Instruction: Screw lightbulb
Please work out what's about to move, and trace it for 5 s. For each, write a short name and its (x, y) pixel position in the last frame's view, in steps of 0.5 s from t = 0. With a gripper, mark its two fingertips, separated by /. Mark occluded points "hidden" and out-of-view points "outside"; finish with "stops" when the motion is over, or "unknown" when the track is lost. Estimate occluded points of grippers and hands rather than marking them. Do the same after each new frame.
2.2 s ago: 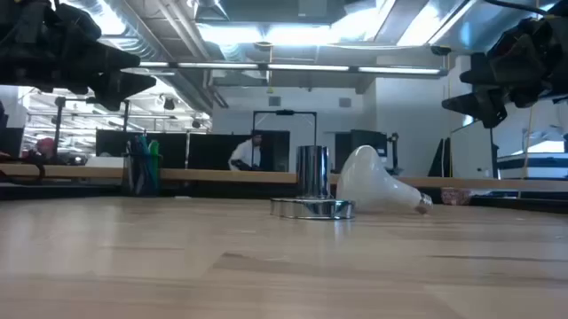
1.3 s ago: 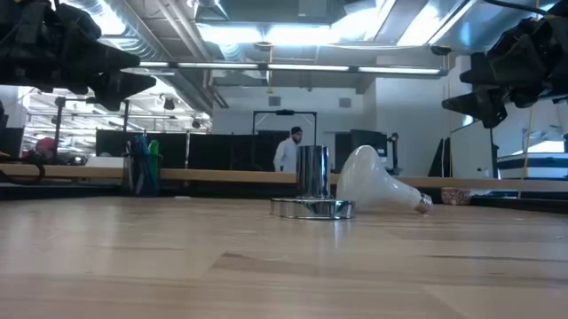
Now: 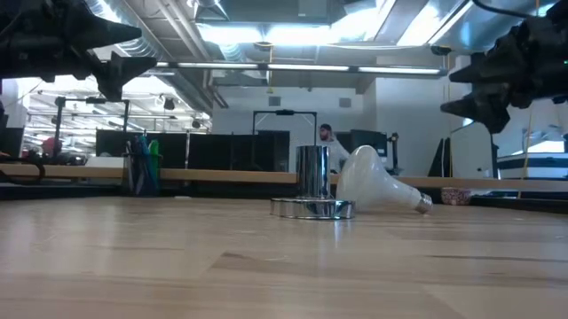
white light bulb: (379, 184) (379, 184) (379, 184) (379, 184) (375, 161) (370, 133) (366, 104) (339, 23) (329, 7) stops
robot's left gripper: (158, 65)/(144, 38) (159, 68)/(148, 37) (173, 49)/(167, 20) (220, 84)/(223, 61) (248, 124)/(254, 107) (252, 129)/(259, 111) (256, 123)/(263, 104) (292, 53)/(300, 26) (304, 21)/outside (338, 10)/outside (340, 10)/outside
robot's right gripper: (446, 82)/(440, 109) (450, 54)/(440, 94) (427, 34)/(413, 66) (434, 73)/(422, 95) (424, 145)/(408, 153) (405, 206)/(396, 204) (390, 145)/(385, 147) (339, 36)/(338, 47) (319, 12)/(317, 26) stops

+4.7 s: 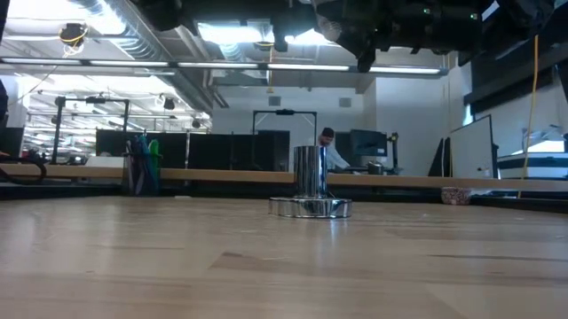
white light bulb: (327, 6) (326, 5) (296, 6) (279, 8) (269, 14) (273, 19) (300, 21) (319, 29) (324, 40) (328, 46) (333, 66)
chrome lamp socket base: (311, 186) (311, 186) (311, 186) (311, 186) (310, 186) (312, 157) (317, 117) (321, 107) (325, 114) (330, 121) (329, 143)
robot's left gripper: (340, 9)/outside (339, 14)/outside (312, 20)/(322, 6) (288, 24)/(302, 12) (282, 29)/(296, 17) (281, 40)/(296, 29) (323, 24)/(335, 10) (333, 57)/(346, 44) (334, 79)/(348, 68) (337, 97)/(350, 88) (333, 117)/(345, 111)
robot's right gripper: (316, 13)/(315, 27) (327, 3)/(319, 33) (376, 106)/(363, 123) (327, 168)/(318, 171) (295, 185)/(292, 185) (293, 162)/(292, 164) (303, 94)/(303, 105) (305, 94)/(304, 105) (308, 101)/(306, 111) (311, 110)/(309, 118) (308, 138)/(308, 145)

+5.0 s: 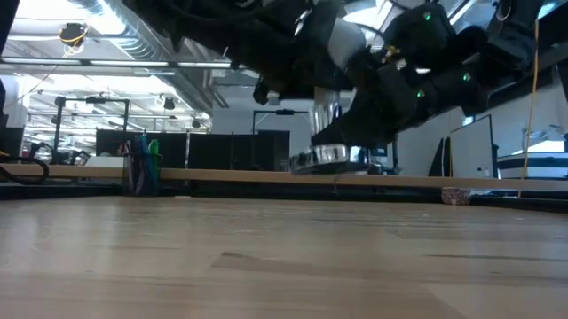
white light bulb: (333, 66) (328, 71) (326, 57) (325, 44) (322, 46) (317, 48) (322, 37) (326, 24) (322, 12) (321, 12) (320, 15)
chrome lamp socket base: (329, 143) (323, 147) (322, 142) (320, 136) (319, 152) (324, 176) (326, 186) stops
robot's left gripper: (333, 117)/(345, 111) (332, 113)/(344, 104) (339, 83)/(350, 72) (335, 63)/(346, 52) (328, 74)/(340, 65) (321, 83)/(332, 74) (332, 60)/(342, 48) (336, 47)/(345, 33) (334, 33)/(343, 18) (334, 36)/(342, 20) (334, 40)/(342, 25)
robot's right gripper: (308, 138)/(308, 145) (301, 134)/(301, 140) (299, 99)/(299, 109) (302, 111)/(302, 118) (302, 157)/(302, 161) (312, 181)/(310, 185) (362, 37)/(353, 66) outside/(346, 26) outside/(349, 19) outside outside/(346, 9)

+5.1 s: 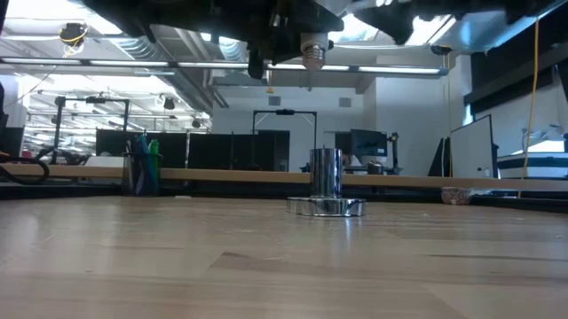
white light bulb: (319, 16) (321, 20) (322, 16) (323, 10) (324, 5) (326, 3) (327, 3) (324, 7) (324, 19) (344, 80) (334, 98)
robot's left gripper: (333, 43)/(342, 29) (336, 44)/(343, 29) (338, 38)/(345, 23) (327, 54)/(339, 30) (306, 35)/(316, 10) (320, 34)/(332, 10) (332, 31)/(345, 9) (333, 31)/(341, 18) (327, 66)/(334, 55) (344, 114)/(353, 106) (331, 129)/(339, 123)
robot's right gripper: outside/(356, 19) (355, 21)/(345, 58) outside/(298, 29) (307, 0)/(303, 20) (318, 3)/(314, 20) outside/(314, 15) outside/(314, 14) outside/(316, 16) (387, 3)/(376, 26) outside/(343, 11) (329, 44)/(326, 59)

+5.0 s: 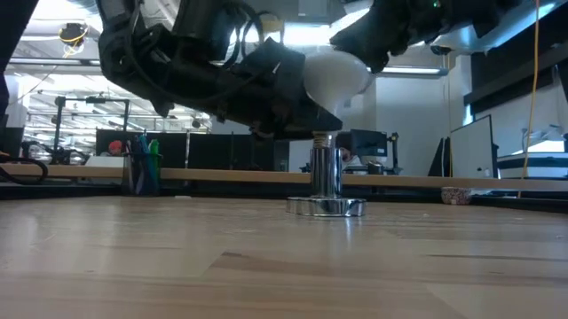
white light bulb: (334, 98) (331, 107) (330, 109) (327, 108) stops
robot's left gripper: (331, 129)/(339, 123) (332, 131)/(340, 125) (328, 145)/(337, 139) (326, 139)/(341, 127) (324, 137)/(340, 124) (325, 136)/(341, 123) (330, 129)/(346, 115) (329, 135)/(339, 129) (328, 139)/(337, 133) stops
robot's right gripper: (329, 44)/(326, 59) (321, 50)/(318, 64) (318, 68)/(315, 81) (321, 77)/(317, 90) (318, 81)/(314, 94) (313, 80)/(310, 95) (318, 66)/(314, 82) (318, 61)/(315, 78) (400, 45)/(382, 66) (365, 168)/(359, 173) (310, 187)/(309, 188)

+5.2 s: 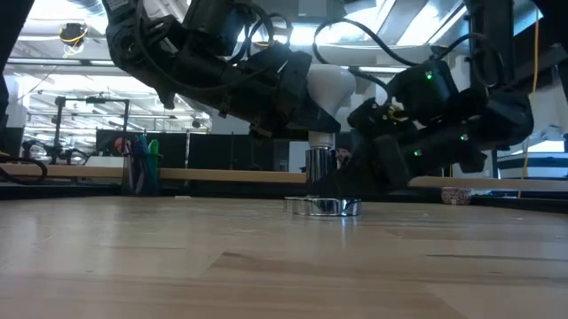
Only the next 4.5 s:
white light bulb: (324, 109) (324, 67) (328, 44) (331, 21) (330, 17) (325, 39) (325, 48) (330, 26) (331, 20) hidden
chrome lamp socket base: (323, 186) (331, 144) (333, 120) (335, 95) (331, 92) (325, 118) (329, 128) (323, 106) (321, 100) (337, 66)
robot's left gripper: (326, 142)/(336, 135) (332, 98)/(341, 88) (351, 38)/(357, 20) (346, 39)/(354, 22) (337, 51)/(346, 37) (318, 87)/(330, 76) (320, 89)/(331, 76) (337, 40)/(348, 26) (334, 54)/(346, 42) (345, 46)/(355, 29)
robot's right gripper: (310, 193)/(309, 194) (320, 133)/(315, 141) (336, 55)/(325, 72) (330, 65)/(322, 83) (317, 92)/(314, 105) (309, 126)/(311, 136) (317, 125)/(314, 136) (306, 89)/(303, 103) (309, 93)/(306, 107) (320, 60)/(310, 78)

